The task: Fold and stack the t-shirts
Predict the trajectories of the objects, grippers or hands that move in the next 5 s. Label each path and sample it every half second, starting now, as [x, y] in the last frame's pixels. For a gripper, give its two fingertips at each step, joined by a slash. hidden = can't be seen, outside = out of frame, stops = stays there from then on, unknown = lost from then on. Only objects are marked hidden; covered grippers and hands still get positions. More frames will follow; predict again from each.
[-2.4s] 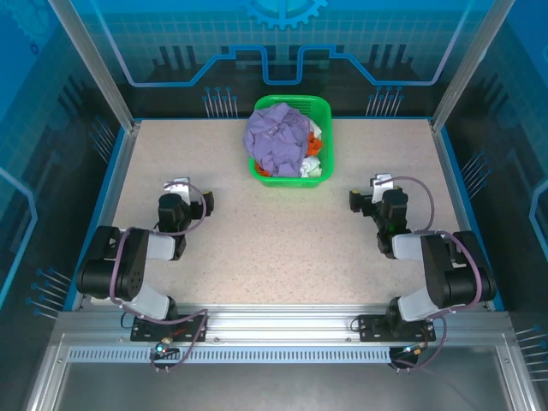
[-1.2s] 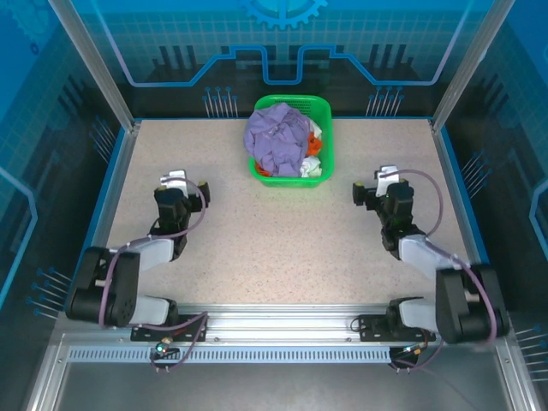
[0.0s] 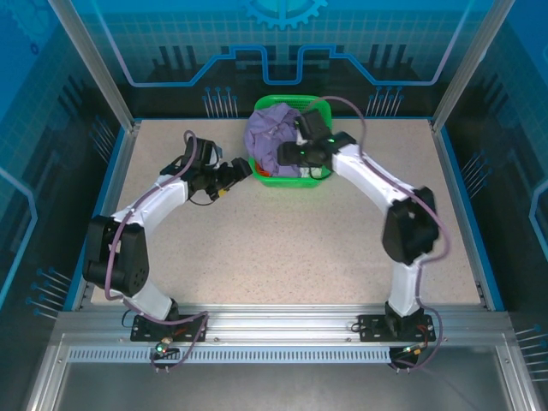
purple t-shirt: [277, 140] [277, 140] [284, 135] [362, 194] [388, 237] [380, 245] [377, 245] [374, 244] [371, 244] [368, 243] [330, 218]
green plastic basket: [291, 141] [291, 141] [291, 141] [291, 141] [290, 140] [247, 141] [188, 145] [160, 147] [148, 148] [136, 149] [133, 151]
robot's left gripper: [229, 188]/[249, 174] [223, 193]/[245, 178] [222, 192]/[245, 177] [233, 183]/[253, 169] [248, 170]/[256, 167] [219, 169]/[223, 168] [126, 188]/[147, 178] [192, 130]/[218, 123] [227, 165]/[243, 159] [181, 172]/[196, 164] [235, 158]/[257, 142]
robot's right gripper: [283, 158]/[302, 158] [276, 163]/[278, 163] [295, 115]/[296, 115] [406, 133]/[407, 133] [375, 185]/[375, 185] [355, 189]/[356, 189] [337, 191]/[337, 191] [333, 190]/[334, 190] [334, 189]/[335, 189] [334, 188]/[335, 188] [322, 160]/[322, 160]

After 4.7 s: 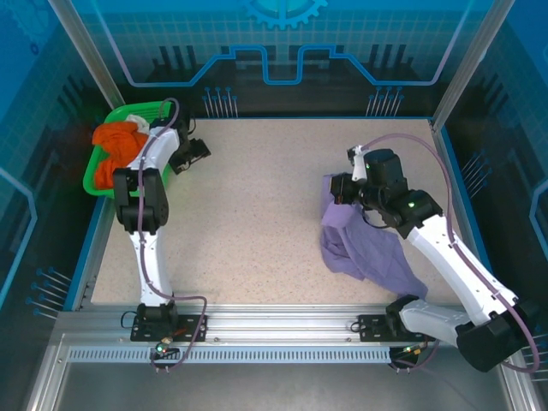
purple t-shirt: [366, 242] [309, 204] [305, 210] [306, 212] [307, 213] [308, 214] [308, 212] [297, 141] [271, 132] [265, 157] [301, 202]
robot's left gripper: [184, 169]/[203, 158] [265, 173]/[282, 155] [279, 186]/[279, 185] [246, 190]/[267, 177] [268, 190]/[293, 179] [291, 195]/[309, 190] [293, 181]/[293, 181] [237, 86]/[237, 86] [179, 68]/[179, 68] [235, 13]/[236, 13] [277, 133]/[303, 124]
robot's right gripper: [333, 183]/[333, 183] [319, 150]/[321, 149] [346, 154]/[349, 155] [358, 181]/[374, 197] [375, 213]/[388, 228] [374, 218]/[379, 223] [375, 210]/[375, 210] [378, 108]/[378, 108] [405, 70]/[405, 70] [396, 110]/[397, 110] [424, 182]/[442, 197]

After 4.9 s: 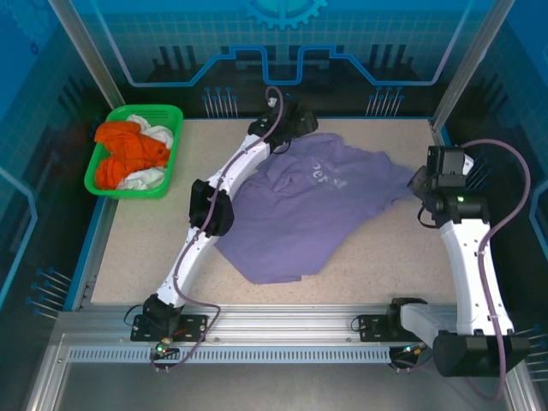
robot's left gripper: [284, 129]/[309, 119] [229, 158]/[258, 145] [224, 221]/[244, 209] [242, 179]/[261, 171] [219, 144]/[244, 132] [213, 234]/[221, 223] [235, 249]/[239, 238] [237, 247]/[241, 237] [230, 248]/[233, 242] [231, 250]/[234, 242] [235, 248]/[238, 240]
robot's right gripper: [422, 179]/[436, 189] [388, 183]/[406, 195] [328, 214]/[341, 220] [301, 212]/[315, 223] [273, 179]/[291, 195] [366, 241]/[378, 256] [373, 261]/[385, 273] [372, 259]/[385, 271] stops

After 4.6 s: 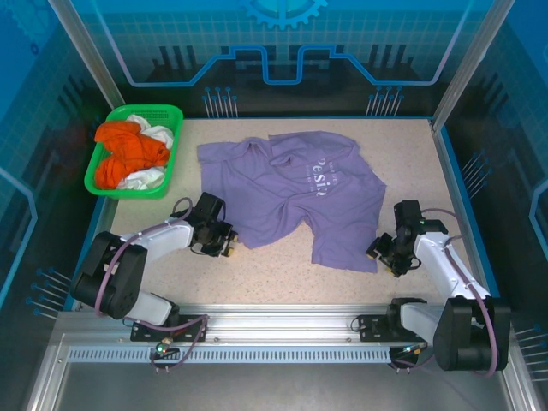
purple t-shirt: [295, 193] [295, 193] [295, 193] [295, 193] [296, 193] [297, 193] [297, 196] [296, 197] [300, 180] [291, 184] [291, 170]
robot's left gripper: [232, 249]/[235, 242] [235, 248]/[238, 240] [237, 246]/[239, 242] [237, 245]/[241, 239] [244, 235]/[244, 235] [242, 227]/[242, 227] [224, 240]/[225, 240] [205, 246]/[205, 246] [215, 158]/[215, 158] [198, 245]/[198, 245] [230, 157]/[231, 156]
robot's right gripper: [371, 256]/[385, 268] [371, 256]/[385, 267] [371, 259]/[385, 270] [372, 264]/[387, 277] [370, 265]/[385, 279] [372, 265]/[385, 279] [377, 271]/[384, 278] [375, 270]/[375, 270] [381, 170]/[381, 171] [378, 237]/[379, 237] [378, 156]/[378, 156]

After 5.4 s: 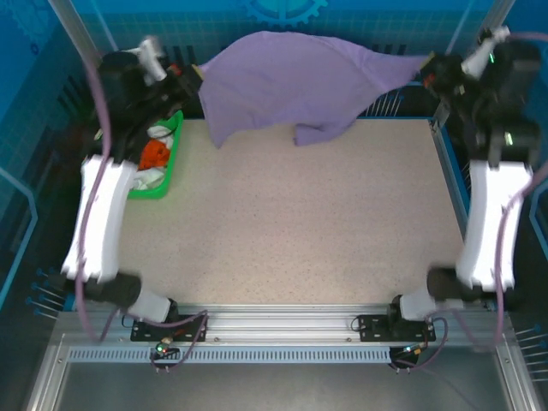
purple t-shirt: [296, 83] [279, 180] [284, 204] [290, 228] [296, 229] [301, 206] [302, 196] stops
robot's left gripper: [200, 75]/[201, 74] [201, 241]/[201, 241] [173, 223]/[191, 208] [219, 208]/[227, 204] [231, 193]/[239, 190] [233, 163]/[243, 157] [209, 155]/[226, 141] [225, 191]/[238, 178] [229, 204]/[240, 193] [229, 203]/[238, 195] [228, 204]/[234, 198]
robot's right gripper: [425, 63]/[425, 64] [386, 244]/[386, 244] [388, 235]/[406, 251] [346, 194]/[354, 198] [331, 176]/[341, 181] [342, 144]/[349, 154] [346, 134]/[358, 148] [362, 219]/[378, 234] [364, 233]/[380, 248] stops

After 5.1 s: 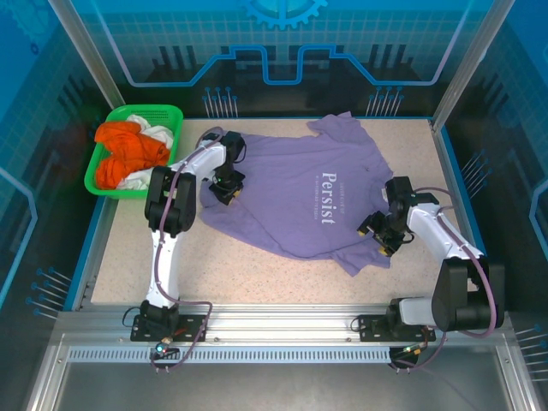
purple t-shirt: [302, 192] [301, 194] [292, 208] [293, 206] [293, 206] [293, 206] [293, 206] [290, 208] [299, 203] [307, 199] [307, 199]
robot's left gripper: [228, 203]/[233, 199] [228, 204]/[228, 204] [218, 227]/[218, 227] [222, 223]/[228, 218] [220, 229]/[229, 221] [221, 225]/[226, 221] [220, 228]/[220, 228] [202, 261]/[202, 261] [193, 284]/[193, 284] [179, 253]/[192, 243] [238, 186]/[246, 182]
robot's right gripper: [363, 235]/[378, 249] [358, 248]/[371, 259] [347, 257]/[362, 267] [342, 237]/[357, 247] [338, 222]/[353, 232] [327, 188]/[341, 197] [314, 155]/[325, 163] [312, 147]/[321, 156] [346, 141]/[353, 153] [347, 133]/[358, 151] [358, 174]/[371, 191]

